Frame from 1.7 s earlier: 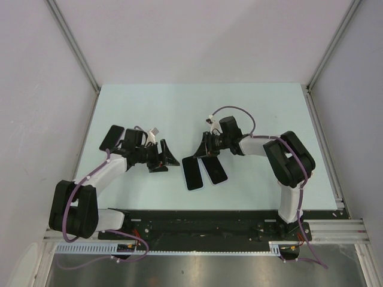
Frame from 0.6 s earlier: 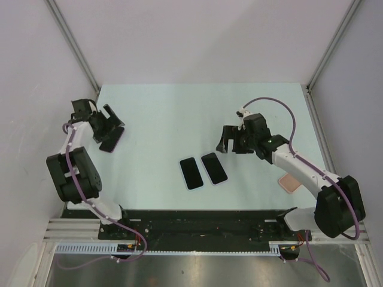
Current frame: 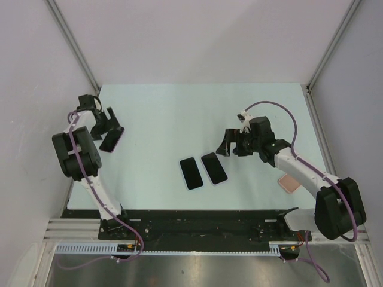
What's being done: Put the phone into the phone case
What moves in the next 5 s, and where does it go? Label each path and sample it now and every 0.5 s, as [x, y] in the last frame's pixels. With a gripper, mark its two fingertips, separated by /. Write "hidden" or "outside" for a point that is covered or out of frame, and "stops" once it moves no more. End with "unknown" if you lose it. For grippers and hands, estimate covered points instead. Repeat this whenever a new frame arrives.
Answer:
black phone with purple edge: [112, 138] [112, 138] [112, 138] [114, 139] [120, 140] [123, 141] [124, 140] [125, 140] [127, 142] stops
pink phone case: [295, 178] [295, 178] [295, 178] [295, 178] [295, 178] [295, 178] [295, 178] [295, 178] [295, 178] [295, 177] [284, 169]
robot's left gripper: [102, 138]/[119, 130] [104, 138]/[120, 131] [101, 138]/[118, 131] [107, 138]/[124, 132] [116, 147]/[133, 143] [115, 146]/[132, 144] [117, 143]/[132, 141] [119, 143]/[132, 140] [122, 145]/[135, 141] [130, 146]/[134, 145] [116, 146]/[134, 141]
robot's right gripper: [217, 151]/[233, 151] [217, 150]/[232, 149] [217, 148]/[232, 148] [217, 148]/[231, 148] [217, 148]/[230, 147] [218, 148]/[231, 147] [252, 136]/[265, 145] [293, 155]/[305, 169] [294, 166]/[301, 173] [289, 166]/[296, 172] [282, 163]/[282, 163]

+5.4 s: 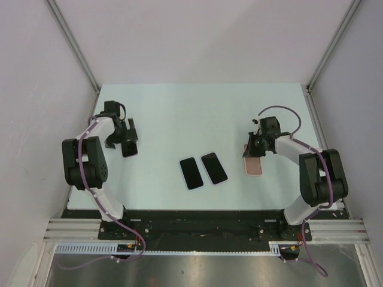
black phone with purple edge: [129, 143] [129, 143] [131, 143] [146, 144] [161, 149] [169, 152] [176, 147] [193, 134] [222, 128] [252, 139] [252, 148]
robot's left gripper: [116, 147]/[134, 142] [119, 150]/[137, 145] [120, 150]/[137, 147] [133, 148]/[146, 146] [157, 157]/[168, 153] [164, 160]/[175, 156] [164, 160]/[175, 156] [162, 157]/[177, 152] [179, 145]/[192, 144] [204, 144]/[215, 144] [222, 147]/[232, 146]
robot's right gripper: [244, 155]/[244, 155] [233, 154]/[245, 155] [237, 138]/[253, 142] [223, 138]/[237, 143] [185, 146]/[195, 150] [173, 147]/[181, 152] [174, 149]/[174, 149] [182, 143]/[182, 143] [230, 121]/[230, 121] [256, 134]/[256, 134] [256, 145]/[256, 145]

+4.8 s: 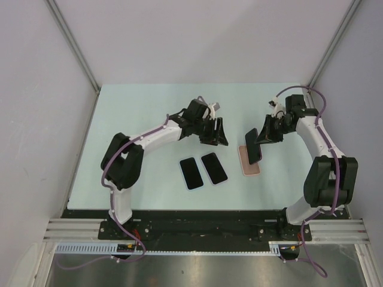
black phone with purple edge: [253, 146] [248, 153] [248, 156] [248, 157] [245, 158] [245, 158] [245, 159] [245, 159] stops
robot's left gripper: [219, 144]/[228, 144] [229, 151]/[237, 151] [229, 156]/[234, 156] [231, 156]/[236, 156] [235, 159]/[239, 159] [236, 161]/[239, 161] [236, 162]/[239, 161] [236, 162]/[239, 161] [235, 163]/[239, 162] stops
robot's right gripper: [256, 142]/[256, 142] [252, 149]/[252, 149] [253, 152]/[253, 152] [252, 154]/[252, 154] [249, 154]/[249, 154] [247, 155]/[251, 158] [251, 150]/[259, 155] [246, 154]/[253, 160] [245, 151]/[251, 158] [243, 152]/[247, 158] [243, 154]/[245, 158]

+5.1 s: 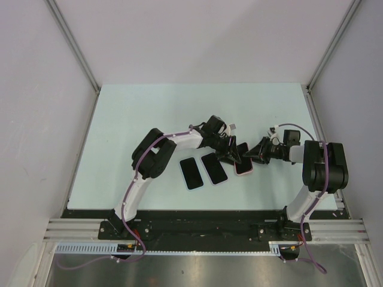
black phone with purple edge: [242, 158] [241, 156] [237, 146] [223, 143] [220, 145] [217, 143] [216, 143] [215, 147] [215, 152] [214, 158] [213, 159]
pink phone case: [242, 160] [241, 157] [237, 146] [223, 144] [220, 145] [217, 143] [216, 143] [215, 147] [215, 152] [214, 158] [213, 159]
robot's left gripper: [235, 165]/[241, 163] [234, 164]/[242, 163] [217, 149]/[228, 147] [219, 147]/[224, 145] [219, 146]/[219, 146] [217, 144]/[218, 144] [215, 143]/[216, 143] [212, 154]/[213, 154] [214, 163]/[215, 163] [213, 162]/[214, 162] [211, 164]/[212, 164]
robot's right gripper: [243, 155]/[244, 157] [245, 156]/[245, 156] [238, 143]/[238, 143] [224, 140]/[224, 141] [224, 143]/[225, 146] [223, 156]/[225, 158] [224, 157]/[224, 157] [225, 151]/[226, 154] [220, 145]/[221, 148] [220, 144]/[220, 144] [220, 151]/[222, 152]

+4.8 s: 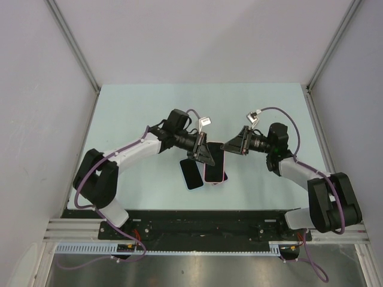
black phone with purple edge: [214, 162] [211, 155] [212, 154] [198, 154] [178, 163] [168, 172] [168, 175] stops
pink phone case: [214, 162] [211, 155] [212, 154] [198, 154] [178, 163] [168, 172] [168, 175] stops
robot's left gripper: [213, 164]/[214, 164] [211, 157]/[212, 157] [212, 155]/[212, 155] [206, 157]/[207, 157] [170, 163]/[171, 163] [168, 175]/[170, 174] [156, 175]/[167, 170] [150, 146]/[165, 143] [163, 175]/[163, 175] [165, 184]/[165, 184] [163, 187]/[163, 187]
robot's right gripper: [220, 146]/[221, 147] [219, 158]/[222, 159] [219, 165]/[219, 165] [218, 159]/[221, 163] [229, 154]/[234, 159] [231, 154]/[238, 160] [233, 153]/[242, 159] [239, 141]/[250, 146] [242, 141]/[254, 146] [242, 142]/[254, 148] [247, 144]/[259, 149]

